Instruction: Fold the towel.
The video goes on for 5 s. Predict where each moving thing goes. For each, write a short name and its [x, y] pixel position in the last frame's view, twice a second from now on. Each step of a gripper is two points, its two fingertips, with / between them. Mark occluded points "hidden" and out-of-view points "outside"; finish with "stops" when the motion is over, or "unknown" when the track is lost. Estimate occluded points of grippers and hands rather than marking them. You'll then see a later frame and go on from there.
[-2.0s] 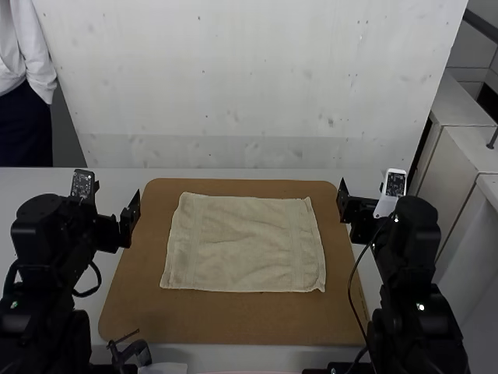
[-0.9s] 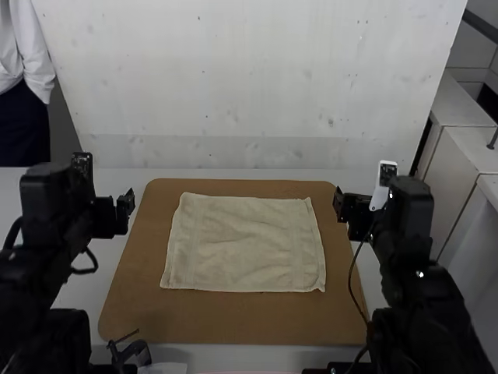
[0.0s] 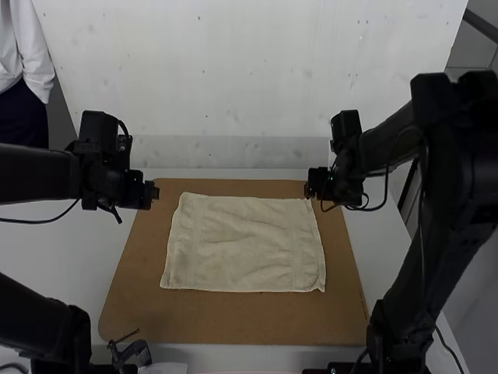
beige towel: [244, 245] [244, 245] [243, 244] [243, 244] [243, 244] [243, 244] [242, 242] [244, 230] [246, 218] [248, 229] [248, 238]
left gripper: [158, 192]/[123, 188] [161, 189]/[125, 186] [162, 191]/[127, 187] [177, 198]/[145, 190] [190, 203]/[168, 196] [187, 204]/[182, 201] [183, 197]/[178, 196] [181, 190]/[176, 189] [178, 183]/[174, 182] [176, 213]/[172, 211] [174, 234]/[170, 233]
right gripper: [306, 192]/[337, 194] [299, 208]/[327, 208] [295, 208]/[304, 208] [294, 207]/[299, 207] [294, 207]/[299, 207] [294, 207]/[299, 207] [295, 209]/[300, 209] [301, 202]/[305, 202] [306, 195]/[311, 195] [312, 213]/[317, 212] [316, 227]/[321, 226]

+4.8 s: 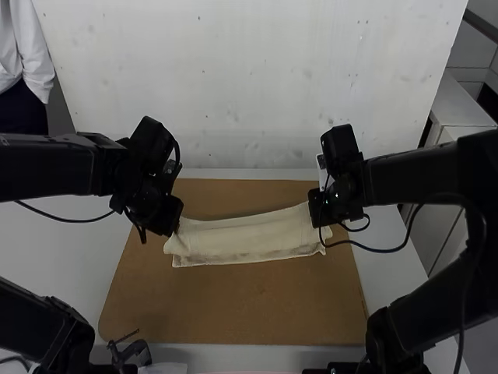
beige towel: [248, 237] [248, 240] [247, 238] [247, 242] [247, 244] [248, 244] [249, 244] [278, 239] [324, 231] [313, 233] [297, 232]
left gripper: [175, 231]/[170, 230] [174, 238]/[169, 236] [177, 231]/[172, 230] [179, 226]/[166, 223] [176, 200]/[151, 194] [174, 183]/[142, 175] [173, 187]/[141, 178] [173, 190]/[141, 181] stops
right gripper: [316, 224]/[321, 224] [316, 230]/[321, 229] [311, 230]/[316, 229] [307, 225]/[319, 225] [302, 220]/[325, 221] [302, 230]/[328, 232] [308, 237]/[321, 238] [338, 228]/[343, 229] [383, 216]/[387, 217] [359, 210]/[363, 210] [293, 217]/[297, 216]

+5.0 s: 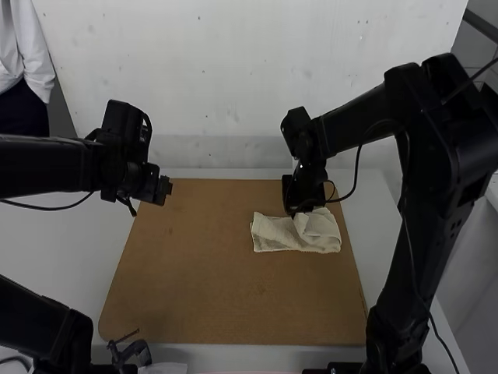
beige towel: [297, 232] [293, 231] [288, 231] [285, 230] stops
left gripper: [171, 191]/[138, 182] [171, 191]/[138, 183] [172, 191]/[138, 183] [172, 191]/[138, 183] [171, 189]/[138, 181] [172, 190]/[138, 183] [172, 190]/[137, 185] [160, 175]/[122, 171] [141, 151]/[96, 148] [125, 135]/[76, 133] [123, 153]/[76, 150]
right gripper: [293, 217]/[297, 216] [284, 214]/[292, 213] [275, 212]/[287, 210] [267, 214]/[280, 211] [252, 223]/[260, 221] [243, 226]/[252, 225] [258, 192]/[280, 192] [288, 166]/[322, 169] [321, 161]/[360, 166] [347, 158]/[390, 164] [345, 163]/[388, 168]

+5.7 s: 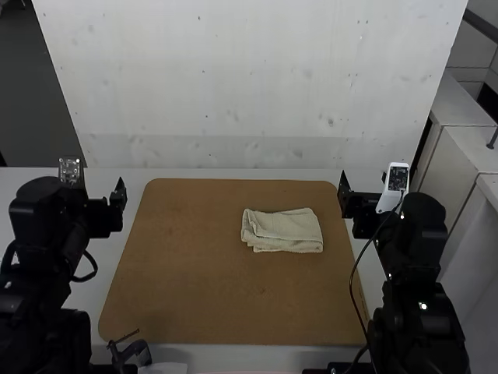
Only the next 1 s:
left gripper: [121, 177]/[76, 174] [133, 191]/[91, 185] [135, 190]/[93, 184]

